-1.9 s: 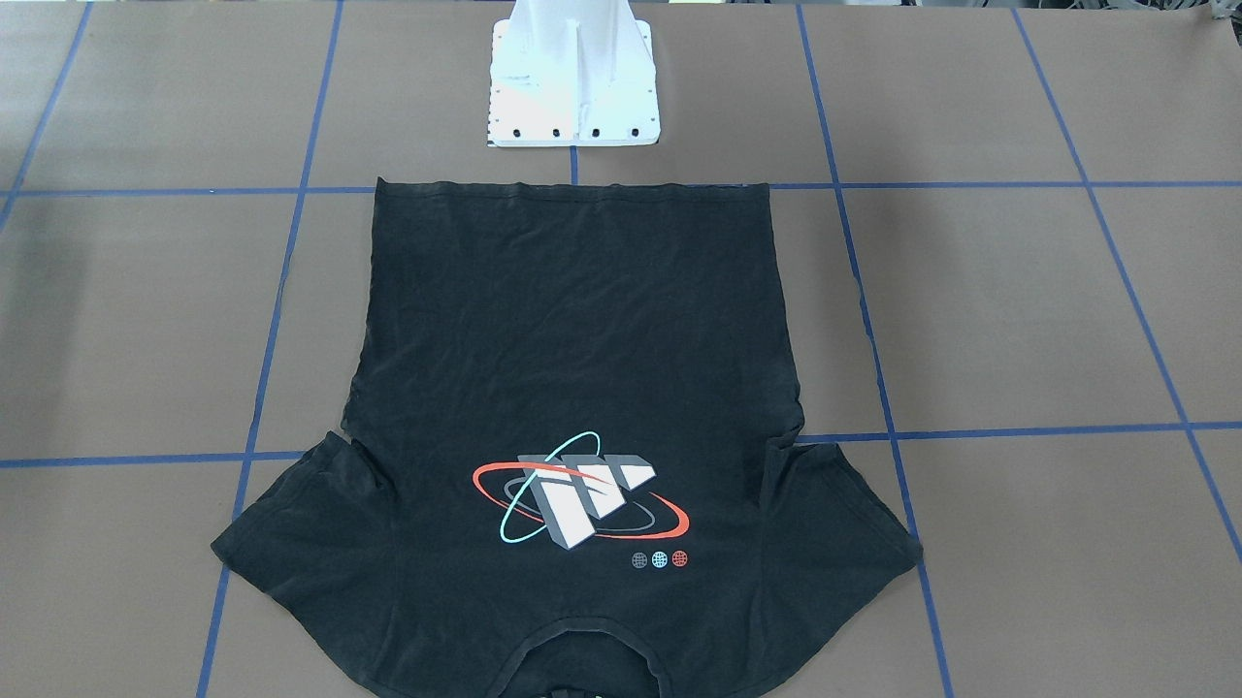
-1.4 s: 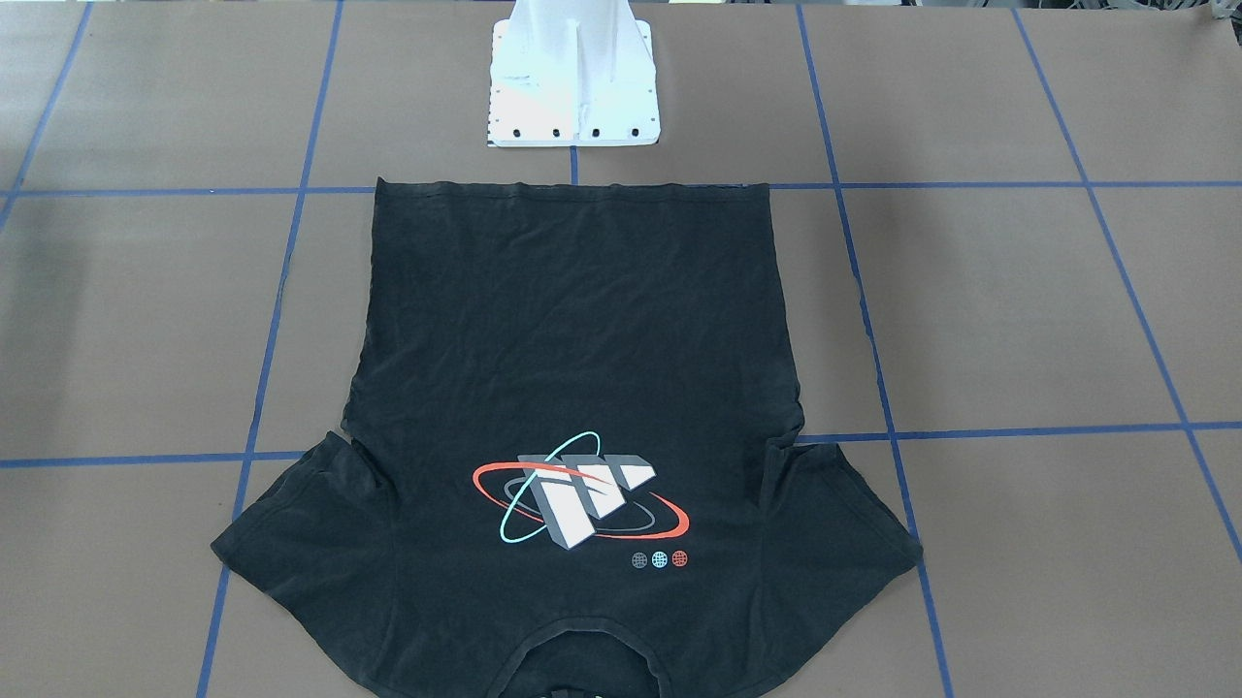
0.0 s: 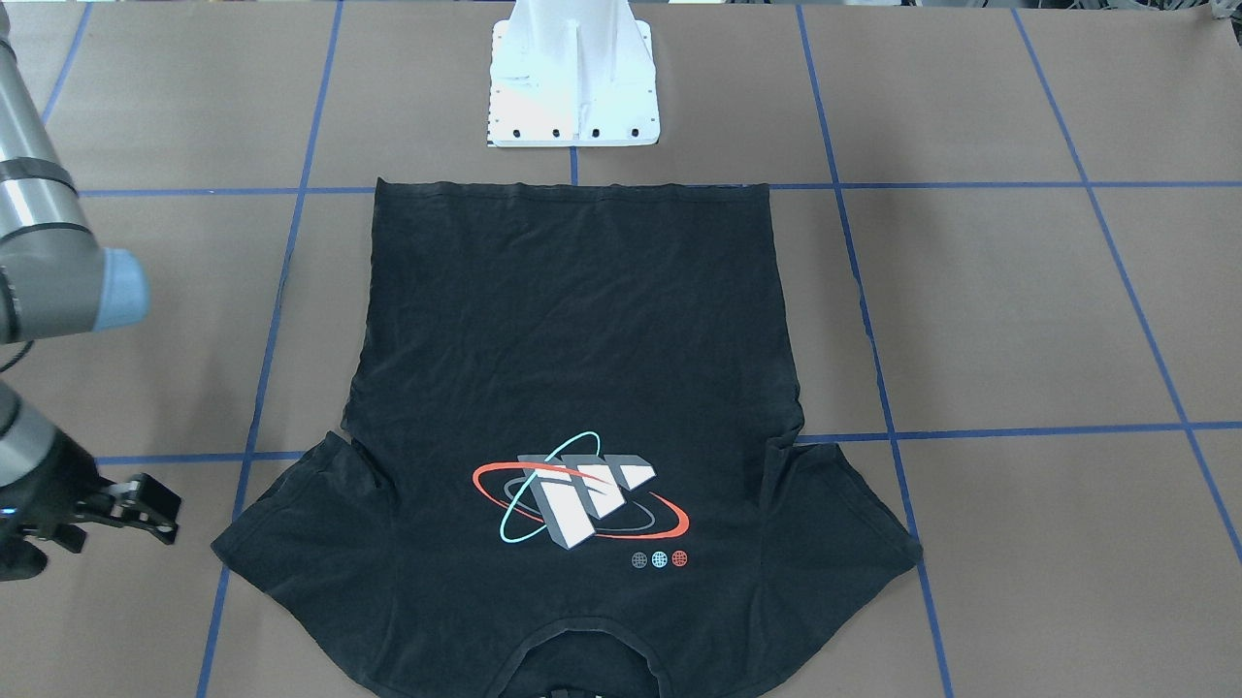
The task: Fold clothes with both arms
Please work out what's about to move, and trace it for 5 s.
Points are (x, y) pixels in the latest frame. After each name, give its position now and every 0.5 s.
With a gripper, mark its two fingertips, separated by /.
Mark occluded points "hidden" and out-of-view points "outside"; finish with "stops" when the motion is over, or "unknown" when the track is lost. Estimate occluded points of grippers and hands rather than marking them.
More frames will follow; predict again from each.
robot's left gripper: outside outside outside outside outside outside outside outside (1221, 367)/(1140, 335) (1061, 468)/(986, 440) (970, 518)/(913, 500)
robot's right gripper: (169, 536)/(84, 544) (249, 576)/(184, 563) (243, 567)/(190, 554) (239, 555)/(199, 546) (230, 551)/(226, 550) (293, 529)/(293, 529) (393, 530)/(392, 530) (434, 541)/(432, 540) (476, 550)/(453, 543) (478, 470)/(410, 459) (430, 425)/(364, 418)

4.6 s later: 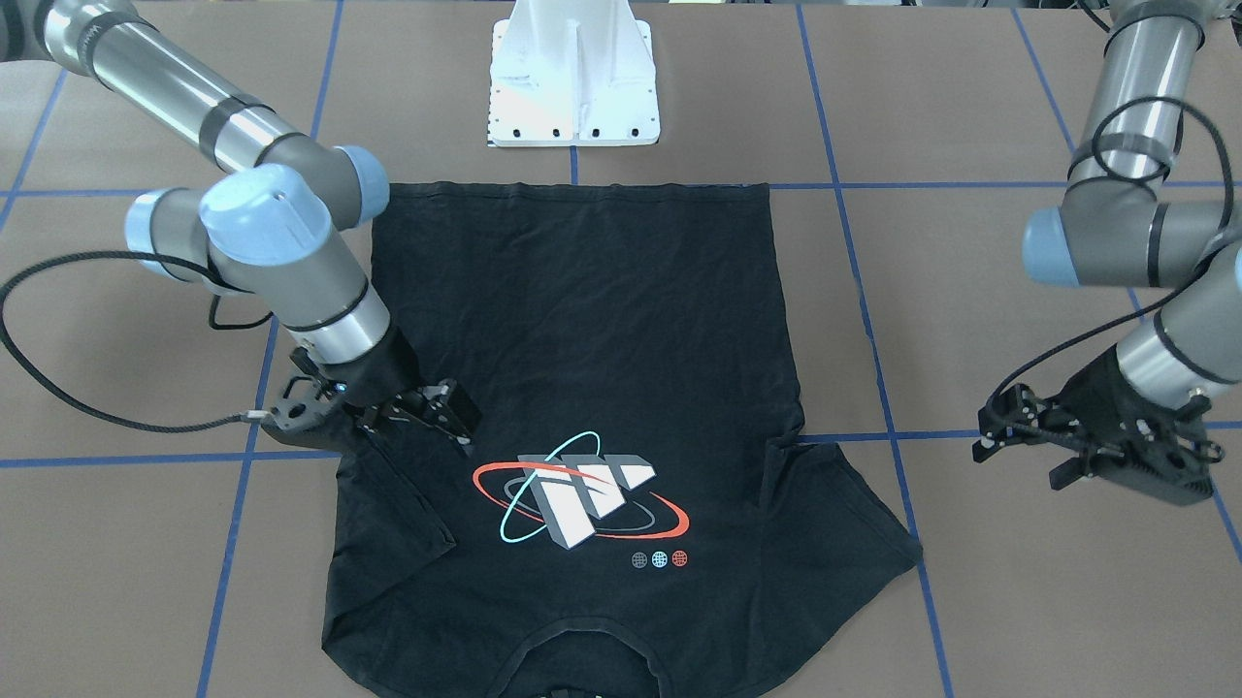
robot's left gripper: (1048, 484)/(975, 457) (955, 523)/(901, 506) (932, 550)/(890, 538) (930, 557)/(897, 548) (912, 555)/(912, 555) (868, 545)/(868, 545) (748, 533)/(748, 533) (720, 545)/(720, 545) (718, 522)/(681, 518) (740, 428)/(684, 416) (759, 374)/(706, 359)
robot's right gripper: (466, 454)/(398, 445) (424, 424)/(359, 417) (414, 426)/(349, 418) (415, 428)/(350, 420) (416, 428)/(351, 419) (418, 425)/(352, 418) (418, 426)/(353, 418) (419, 427)/(354, 419) (425, 408)/(360, 400) (437, 310)/(376, 295) (425, 240)/(378, 218)

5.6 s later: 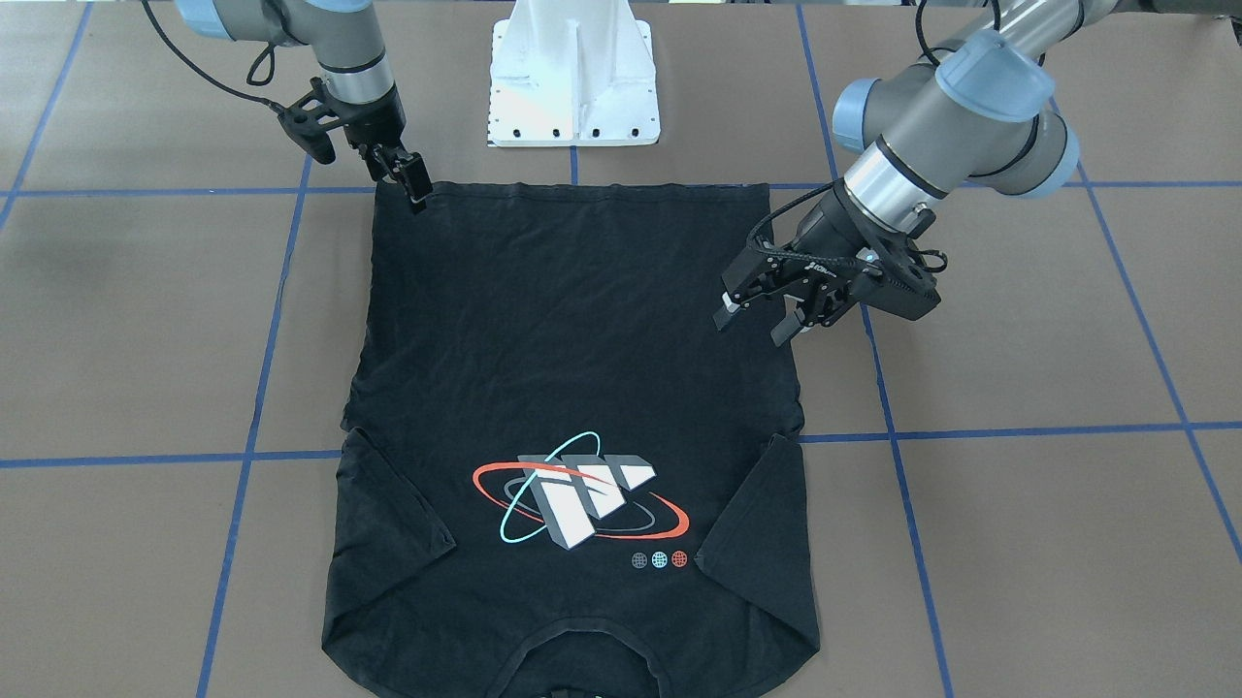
robot's left gripper: (771, 344)/(718, 328) (772, 342)/(717, 327) (778, 345)/(724, 331) (792, 346)/(738, 333) (800, 337)/(747, 324) (765, 287)/(711, 284) (790, 189)/(739, 197) (786, 177)/(745, 187) (775, 184)/(746, 192) (772, 186)/(748, 192) (764, 188)/(754, 191)
robot's right gripper: (419, 213)/(383, 182) (404, 196)/(374, 174) (400, 188)/(376, 171) (387, 184)/(377, 178) (384, 179)/(384, 179) (384, 169)/(384, 169) (379, 158)/(379, 158) stops

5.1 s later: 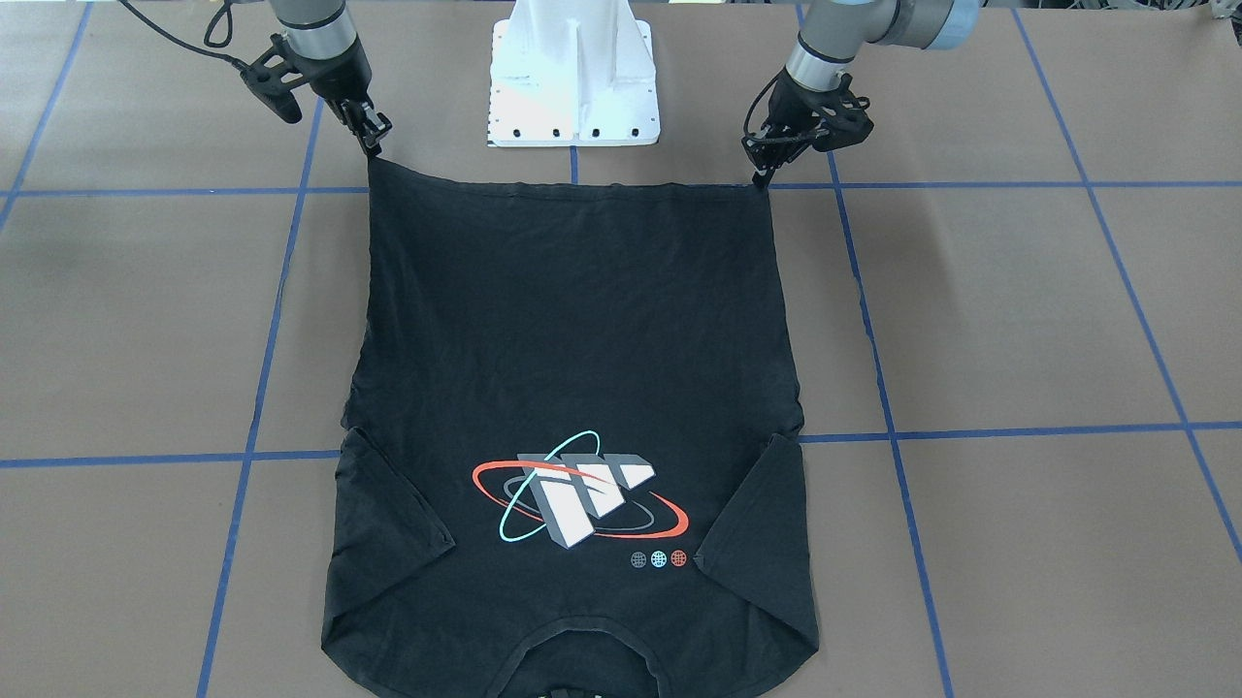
black T-shirt with logo: (572, 452) (574, 427) (575, 402) (577, 387) (579, 413) (580, 438) (580, 452) (580, 460) (580, 467) stops
robot's left gripper: (758, 186)/(755, 187) (761, 149)/(761, 149) (765, 103)/(764, 103) (754, 94)/(753, 94) (771, 173)/(771, 173) (827, 276)/(826, 276) (847, 340)/(847, 340) (864, 427)/(863, 427) (875, 433)/(874, 433) (883, 422)/(882, 422) (884, 453)/(884, 453)
robot's right gripper: (375, 156)/(375, 156) (374, 150)/(374, 150) (366, 112)/(366, 112) (352, 106)/(352, 106) (352, 189)/(352, 189) (329, 292)/(329, 292) (290, 357)/(290, 357) (280, 427)/(280, 427) (274, 436)/(274, 436) (264, 429)/(264, 429) (283, 453)/(283, 453)

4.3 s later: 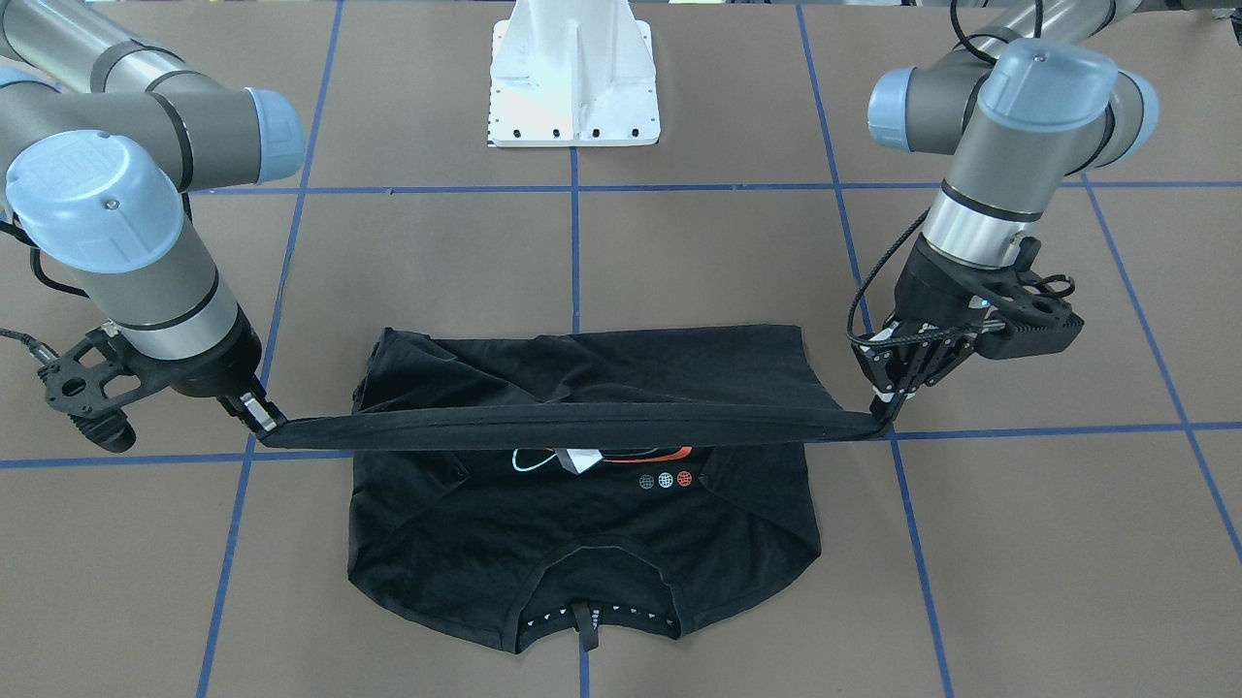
robot's left gripper: (880, 419)/(879, 419) (883, 441)/(883, 441) (885, 469)/(884, 469) (886, 495)/(885, 495) (883, 512)/(883, 513) (887, 532)/(885, 533) (895, 533)/(874, 538) (898, 530)/(875, 535) (903, 517)/(879, 522) (908, 509)/(884, 514) (909, 508)/(885, 513)
robot's right gripper: (265, 427)/(265, 427) (272, 440)/(272, 440) (299, 477)/(299, 477) (303, 522)/(303, 522) (308, 540)/(308, 540) (304, 550)/(304, 550) (330, 559)/(325, 554) (354, 556)/(328, 531) (370, 435)/(344, 415) (399, 379)/(376, 359) (409, 361)/(386, 343)

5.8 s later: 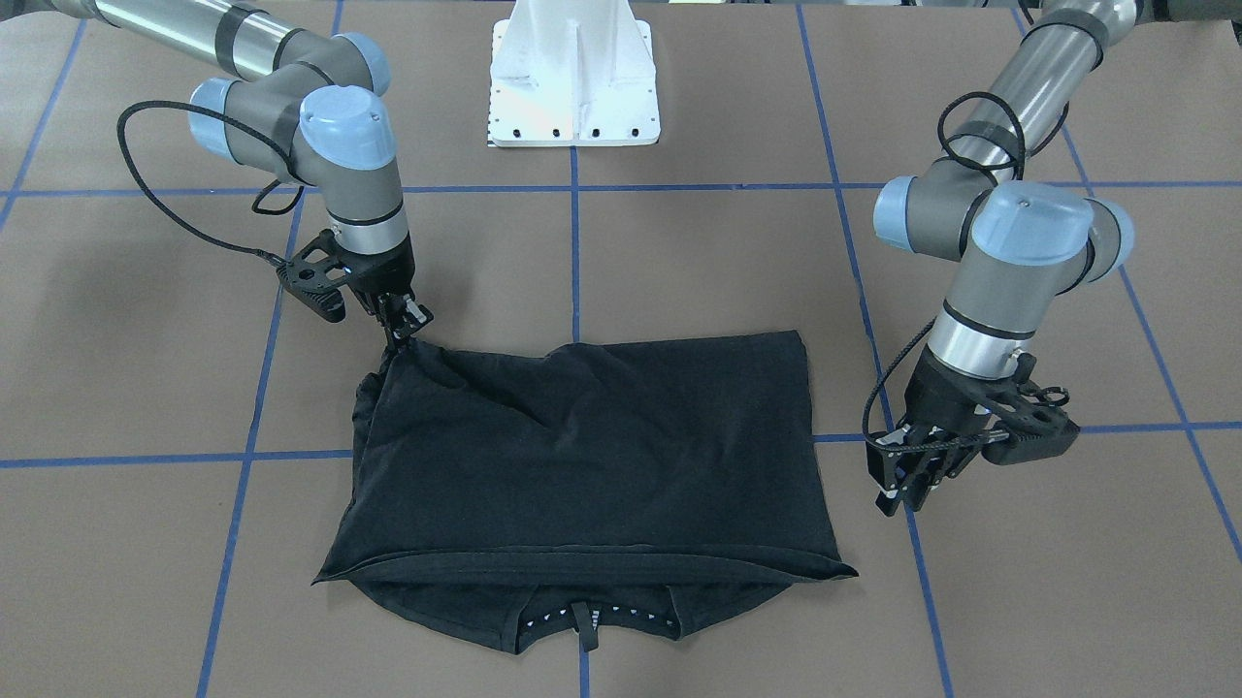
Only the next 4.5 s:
black T-shirt with logo: (588, 485) (577, 471) (542, 429) (492, 368) (480, 334) (471, 302) (461, 270) stops
robot's left gripper: (908, 508)/(884, 513) (909, 508)/(883, 513) (907, 508)/(882, 512) (899, 503)/(874, 508) (892, 500)/(866, 505) (842, 437)/(817, 440) (772, 326)/(746, 330) (709, 269)/(679, 276) (699, 264)/(671, 272) (696, 270)/(673, 277)
robot's right gripper: (398, 345)/(398, 345) (387, 327)/(387, 327) (333, 268)/(333, 268) (332, 174)/(332, 174) (387, 72)/(386, 72) (413, 78)/(385, 61) (423, 177)/(380, 145) (373, 298)/(324, 266) (359, 333)/(309, 300) (357, 339)/(307, 305)

